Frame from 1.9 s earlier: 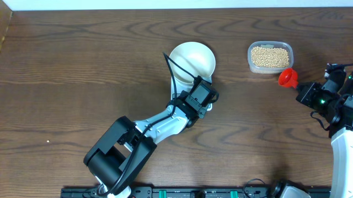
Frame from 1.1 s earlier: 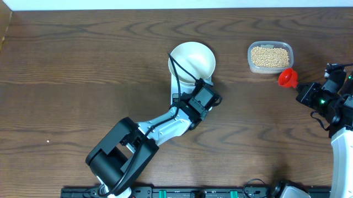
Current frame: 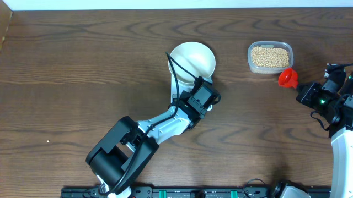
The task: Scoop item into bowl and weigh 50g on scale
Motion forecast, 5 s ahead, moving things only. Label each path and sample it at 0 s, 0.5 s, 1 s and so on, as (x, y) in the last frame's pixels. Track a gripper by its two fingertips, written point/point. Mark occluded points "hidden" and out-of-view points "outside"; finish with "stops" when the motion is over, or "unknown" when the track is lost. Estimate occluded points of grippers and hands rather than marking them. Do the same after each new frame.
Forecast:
red measuring scoop: (289, 79) (289, 79) (289, 79) (289, 79) (289, 79) (289, 79) (289, 79) (289, 79) (289, 79) (291, 75) (300, 61)
robot's left gripper: (194, 98)/(195, 98) (195, 98)/(196, 98) (195, 99)/(196, 99) (195, 99)/(196, 100) (194, 100)/(195, 100) (194, 100)/(195, 100) (194, 99)/(194, 99) (191, 99)/(191, 100) (189, 101)/(190, 101) (178, 89)/(179, 89) (147, 63)/(149, 63)
robot's right gripper: (299, 85)/(299, 85) (299, 85)/(299, 85) (299, 85)/(299, 85) (299, 86)/(299, 86) (299, 86)/(299, 86) (299, 86)/(299, 86) (299, 86)/(299, 86) (299, 86)/(299, 86) (299, 86)/(299, 86) (299, 85)/(299, 85) (308, 69)/(308, 69)

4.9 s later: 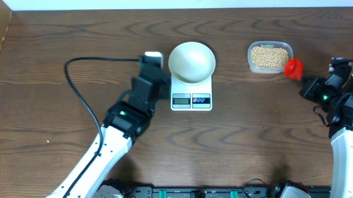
red measuring scoop: (295, 69) (322, 30) (303, 44) (285, 58) (271, 74) (270, 82) stops
robot's left gripper: (156, 72)/(157, 72) (96, 41)/(97, 40) (93, 47)/(93, 47) (146, 69)/(147, 69) (178, 94)/(179, 95) (194, 101)/(195, 102) (196, 99)/(197, 100) (195, 99)/(196, 99) stops
robot's right gripper: (304, 77)/(304, 77) (329, 44)/(329, 44) (322, 41)/(322, 41) (294, 62)/(294, 62) (279, 78)/(279, 78) (279, 85)/(279, 85) stops

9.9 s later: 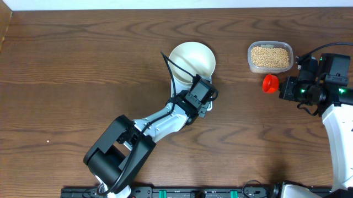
red measuring scoop: (272, 83) (272, 83) (272, 83) (272, 83) (272, 83) (272, 83) (272, 82) (275, 70) (286, 54) (298, 42) (287, 62)
robot's left gripper: (195, 99)/(196, 100) (193, 100)/(194, 100) (194, 99)/(195, 100) (193, 100)/(194, 100) (191, 99)/(191, 99) (189, 101)/(190, 101) (187, 91)/(188, 91) (152, 73)/(153, 73) (103, 51)/(104, 50) (99, 46)/(100, 46) (155, 71)/(156, 71)
robot's right gripper: (280, 86)/(280, 86) (280, 86)/(280, 86) (280, 86)/(280, 86) (280, 86)/(280, 86) (280, 86)/(280, 86) (280, 86)/(280, 86) (280, 86)/(280, 86) (283, 73)/(283, 73) (294, 49)/(294, 49) (303, 51)/(303, 51) (293, 68)/(293, 68)

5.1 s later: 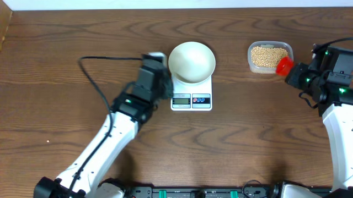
red measuring scoop: (285, 67) (279, 78) (279, 78) (279, 78) (279, 78) (279, 78) (279, 78) (279, 79) (279, 79) (278, 74) (275, 62)
robot's left gripper: (164, 78)/(165, 78) (185, 99)/(186, 99) (194, 97)/(195, 97) (196, 96)/(196, 96) (195, 98)/(196, 98) (196, 98)/(196, 98) (194, 98)/(195, 98) (193, 97)/(194, 97) (200, 91)/(200, 91) (184, 80)/(185, 80) (119, 60)/(120, 60)
robot's right gripper: (291, 71)/(291, 71) (287, 80)/(287, 80) (287, 80)/(287, 80) (287, 80)/(287, 80) (287, 80)/(287, 80) (286, 81)/(286, 81) (286, 81)/(286, 81) (286, 81)/(286, 81) (286, 81)/(286, 81) (286, 79)/(286, 79) (283, 66)/(283, 66)

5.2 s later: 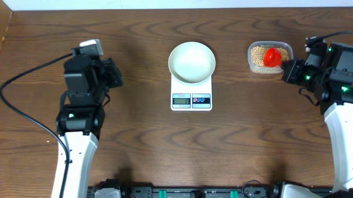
red measuring scoop: (274, 58) (292, 36) (299, 46) (299, 47) (298, 50) (297, 52) (298, 54) stops
robot's left gripper: (107, 60)/(108, 60) (85, 60)/(99, 54) (83, 64)/(107, 56) (113, 89)/(135, 93) (127, 89)/(146, 101) (129, 86)/(151, 102) (134, 90)/(151, 109) stops
robot's right gripper: (284, 62)/(284, 62) (302, 44)/(302, 44) (310, 52)/(310, 52) (310, 53)/(310, 53) (309, 55)/(309, 55) (308, 57)/(308, 57) stops

